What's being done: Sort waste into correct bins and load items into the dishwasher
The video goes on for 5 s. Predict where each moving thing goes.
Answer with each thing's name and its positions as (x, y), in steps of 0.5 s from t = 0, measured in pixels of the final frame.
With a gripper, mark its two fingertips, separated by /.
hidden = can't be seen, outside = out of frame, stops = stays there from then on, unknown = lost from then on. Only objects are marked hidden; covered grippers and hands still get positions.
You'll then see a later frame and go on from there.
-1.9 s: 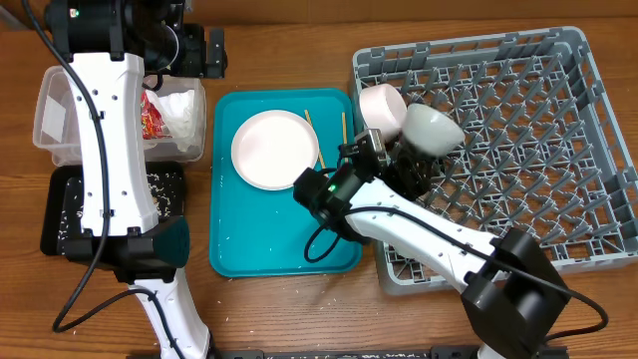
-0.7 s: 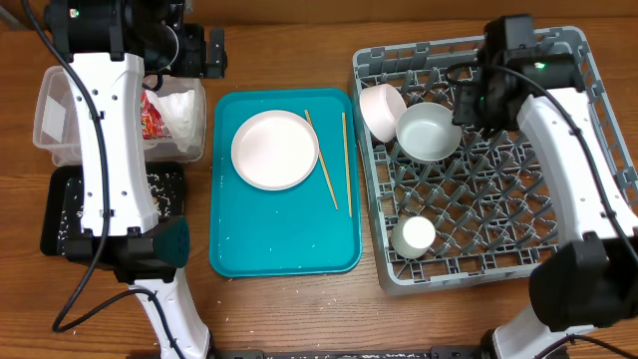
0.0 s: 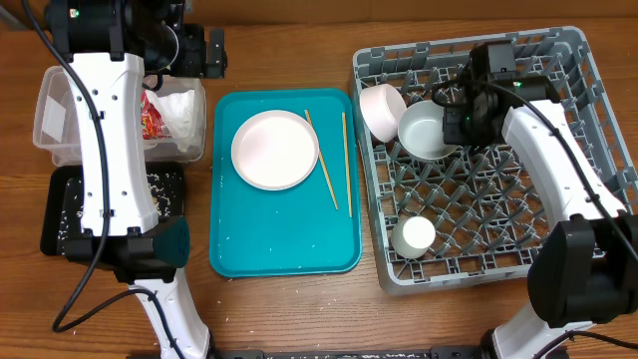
pale green bowl: (430, 131) hidden hidden (444, 127) (438, 148) (428, 150) (429, 144) (424, 143) (410, 160) (399, 175) hidden
robot's right gripper: (459, 138)/(459, 138) (520, 128)/(520, 128) (459, 118)/(460, 118) (466, 128)/(466, 128) (458, 140)/(459, 139) (448, 148)/(450, 146) (447, 128)/(447, 128) (445, 139)/(446, 137) (420, 162)/(430, 152) (384, 174)/(416, 146) (282, 128)/(330, 123)

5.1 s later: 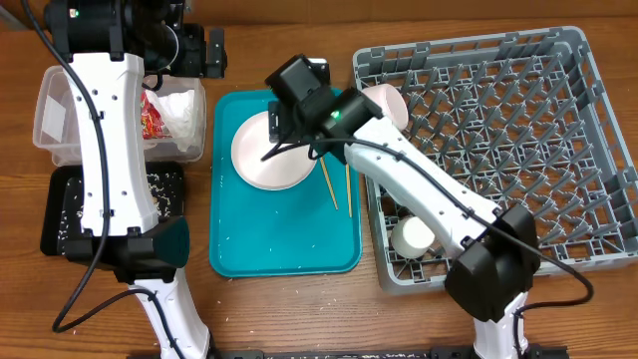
pink plate: (274, 150) (274, 150) (273, 152) (263, 169) (294, 125) (381, 50) (449, 37) (447, 63) (451, 72) (443, 91) (443, 91)
robot's right gripper: (284, 125)/(326, 123) (308, 170)/(322, 171) (310, 174)/(317, 175) (310, 178)/(310, 178) (336, 124)/(336, 124) (433, 53)/(433, 53) (498, 39)/(499, 39) (491, 62)/(491, 62) (487, 71)/(492, 70) (445, 71)/(489, 67) (309, 125)/(337, 118)

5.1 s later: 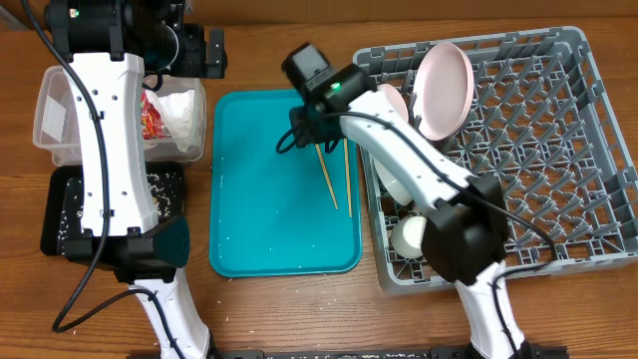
wooden chopstick: (321, 160) (321, 160) (319, 160) (318, 155) (320, 139) (363, 158) (406, 178) (440, 195) (432, 198) (432, 198) hidden
robot's right gripper: (307, 140)/(332, 133) (309, 167)/(332, 162) (318, 169)/(328, 168) (322, 172)/(323, 172) (325, 145)/(326, 145) (385, 101)/(386, 101) (461, 179)/(461, 179) (440, 164)/(463, 164) (318, 141)/(343, 134) (328, 171)/(351, 160) (332, 181)/(349, 174)

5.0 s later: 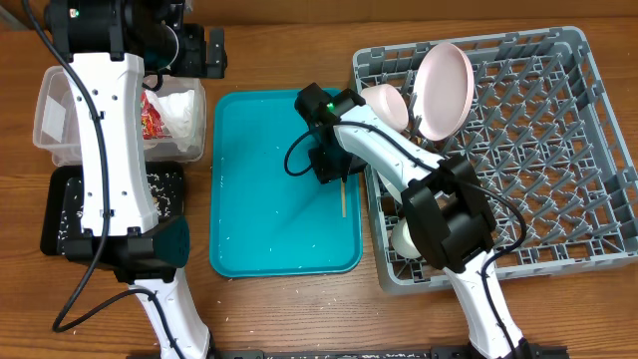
wooden chopstick: (342, 166) (323, 145) (346, 12) (426, 137) (442, 193) (432, 196) stops
robot's right gripper: (332, 181)/(349, 174) (332, 157)/(332, 157) (371, 91)/(371, 91) (462, 178)/(463, 178) (439, 181)/(478, 175) (394, 133)/(449, 131) (413, 76)/(471, 57) (445, 169)/(500, 153) (439, 216)/(489, 202) (442, 213)/(494, 198) (442, 213)/(494, 198)

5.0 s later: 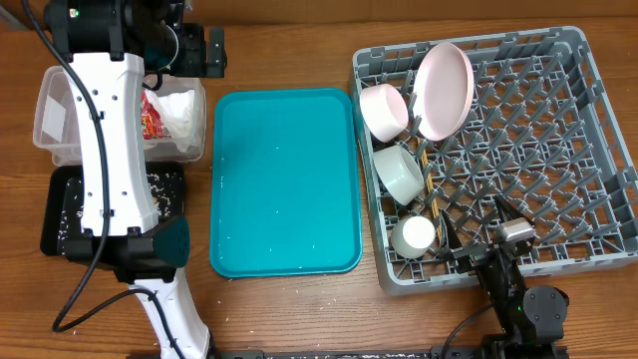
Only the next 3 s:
robot's left gripper: (170, 64)/(226, 62) (153, 64)/(213, 64) (159, 135)/(220, 139) (173, 192)/(230, 197) (181, 209)/(235, 213) stops

